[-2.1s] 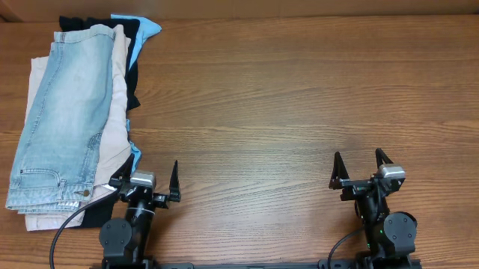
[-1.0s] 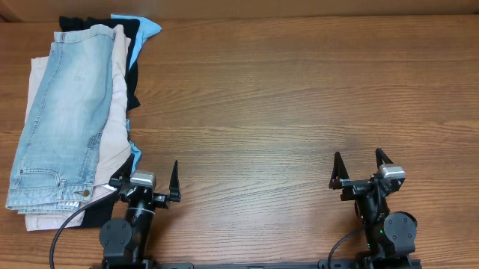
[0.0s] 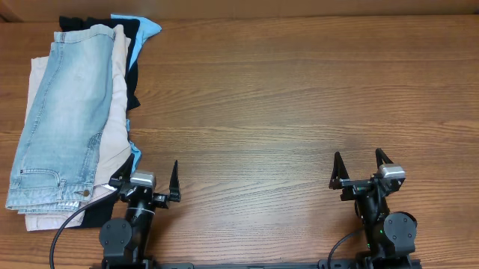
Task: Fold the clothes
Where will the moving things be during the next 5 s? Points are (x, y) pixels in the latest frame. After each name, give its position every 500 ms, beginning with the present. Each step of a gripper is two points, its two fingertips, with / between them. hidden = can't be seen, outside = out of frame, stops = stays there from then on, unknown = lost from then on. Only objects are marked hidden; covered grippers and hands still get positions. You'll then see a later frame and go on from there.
robot's left gripper: (135, 155)/(176, 162) (135, 155)/(176, 162) (135, 155)/(176, 162) (135, 155)/(176, 162) (135, 155)/(176, 162) (135, 155)/(176, 162) (135, 155)/(176, 162) (135, 155)/(176, 162) (135, 155)/(176, 162) (136, 155)/(177, 162) (124, 158)/(170, 167)
robot's right gripper: (337, 154)/(376, 151) (337, 154)/(376, 151) (337, 154)/(376, 151) (337, 154)/(376, 151) (337, 154)/(376, 151) (337, 154)/(376, 151) (337, 154)/(376, 151) (337, 154)/(376, 151) (339, 153)/(379, 150) (337, 152)/(377, 147) (336, 154)/(379, 140)

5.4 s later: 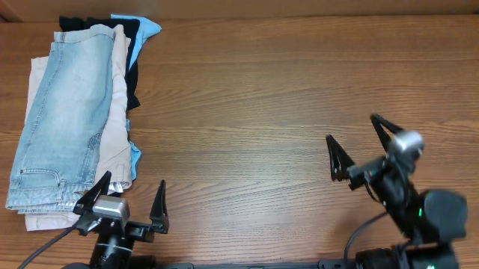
light blue denim shorts: (64, 123) (64, 123) (64, 123) (64, 123) (64, 123) (64, 123) (68, 116) (125, 112) (177, 108) (203, 101) (214, 99)
robot's left gripper: (112, 172)/(163, 180) (119, 157)/(165, 164) (138, 138)/(178, 143) (91, 101)/(127, 94) (88, 127)/(116, 123) (89, 131)/(107, 129) (93, 129)/(94, 129) (139, 83)/(139, 83) (259, 80)/(268, 85) (247, 47)/(281, 62) (131, 31)/(172, 30)
robot's right gripper: (327, 133)/(368, 113) (305, 103)/(339, 86) (296, 105)/(325, 89) (296, 102)/(323, 90) (293, 106)/(316, 99) (293, 107)/(314, 101) (294, 106)/(314, 101) (309, 93)/(332, 90) (369, 89)/(393, 98) (360, 92)/(385, 100) (235, 126)/(256, 117)

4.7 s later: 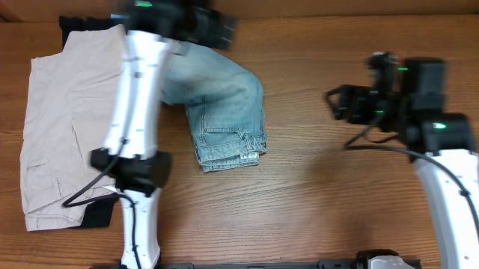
light blue denim shorts: (214, 99) (214, 99) (214, 99) (214, 99) (214, 99) (214, 98) (224, 98) (265, 96) (296, 97) (306, 99) (307, 99)
robot's left gripper: (182, 24)/(221, 31) (127, 32)/(168, 31) (124, 38)/(166, 37) (120, 39)/(163, 40) (119, 39)/(161, 40) (118, 39)/(161, 41) (118, 39)/(161, 41) (124, 38)/(166, 41) (217, 54)/(251, 73) (289, 108)/(309, 136) (319, 144)/(330, 177)
robot's right gripper: (317, 98)/(342, 98) (202, 151)/(222, 138) (197, 157)/(212, 145) (208, 144)/(210, 143) (194, 148)/(205, 139) (202, 158)/(211, 152) (229, 126)/(231, 125) (319, 51)/(320, 51) (372, 69)/(373, 70) (391, 72)/(393, 73) (392, 72)/(394, 73)

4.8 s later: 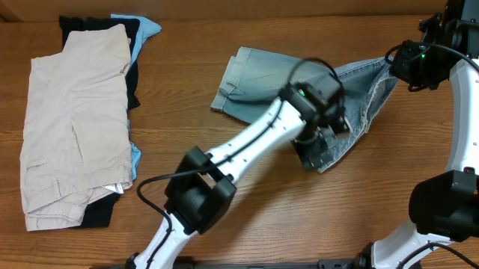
light blue denim shorts: (307, 99) (307, 99) (307, 99) (308, 95) (310, 71) (308, 99) (305, 141) (300, 157) (292, 136) (285, 115) (281, 107)
robot's left gripper: (307, 135)/(321, 166) (322, 141)/(334, 173) (317, 145)/(329, 176) (318, 160)/(319, 161) (283, 70)/(284, 71) (201, 11)/(203, 12) (155, 67)/(157, 68) (181, 77)/(183, 78) (228, 35)/(230, 35) (199, 15)/(235, 26) (173, 7)/(219, 21)
robot's right gripper: (392, 72)/(394, 73) (391, 72)/(394, 73) (391, 72)/(395, 73) (392, 71)/(394, 72) (408, 50)/(410, 50) (423, 16)/(425, 16) (473, 105)/(476, 104) (420, 85)/(422, 85) (365, 43)/(367, 43) (340, 37)/(371, 50) (324, 89)/(356, 103)

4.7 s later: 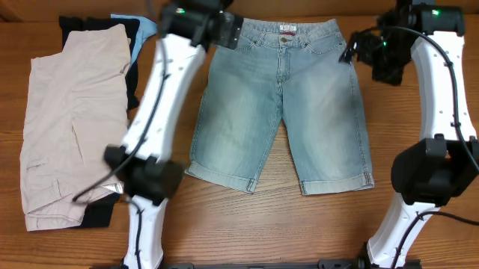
light blue denim shorts: (281, 107) (281, 107) (290, 109) (306, 114) (323, 121) (322, 121) (301, 123) (263, 124) (250, 122) (250, 121) (252, 117)
robot's left gripper: (187, 17)/(227, 30) (185, 19)/(227, 32) (200, 33)/(237, 48) (218, 39)/(250, 55) (247, 52)/(271, 72) (249, 62)/(270, 81) (223, 84)/(250, 99) (166, 107)/(197, 105) (159, 52)/(193, 51) (144, 12)/(185, 14) (144, 9)/(185, 10)
robot's right gripper: (340, 63)/(372, 79) (314, 111)/(340, 122) (324, 134)/(341, 145) (379, 130)/(391, 148) (400, 92)/(418, 111) (380, 80)/(400, 96) (357, 82)/(380, 96) (326, 99)/(351, 112) (310, 139)/(332, 151) (324, 135)/(341, 147) (345, 100)/(358, 113)

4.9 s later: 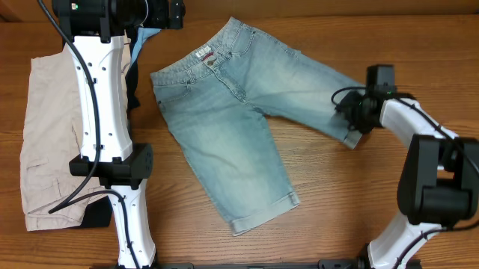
light blue denim shorts: (251, 117) (259, 115) (267, 112) (268, 112) (269, 112) (278, 113) (303, 110) (313, 110) (313, 110) (307, 109) (286, 107)
robot's left gripper: (144, 9)/(185, 10) (143, 2)/(185, 4) (142, 21)/(184, 23) (138, 26)/(181, 29) (138, 26)/(180, 29) (142, 36)/(183, 39) (153, 50)/(190, 52) (222, 58)/(247, 76) (248, 75)/(266, 99) (231, 82)/(253, 103) (183, 102)/(214, 108)
robot's right gripper: (340, 110)/(353, 123) (349, 89)/(367, 106) (334, 93)/(360, 114) (275, 144)/(307, 151) (291, 174)/(320, 182) (306, 168)/(329, 181) (373, 125)/(388, 145) (382, 94)/(405, 119) (374, 91)/(401, 112) (371, 93)/(399, 113) (364, 94)/(393, 114)

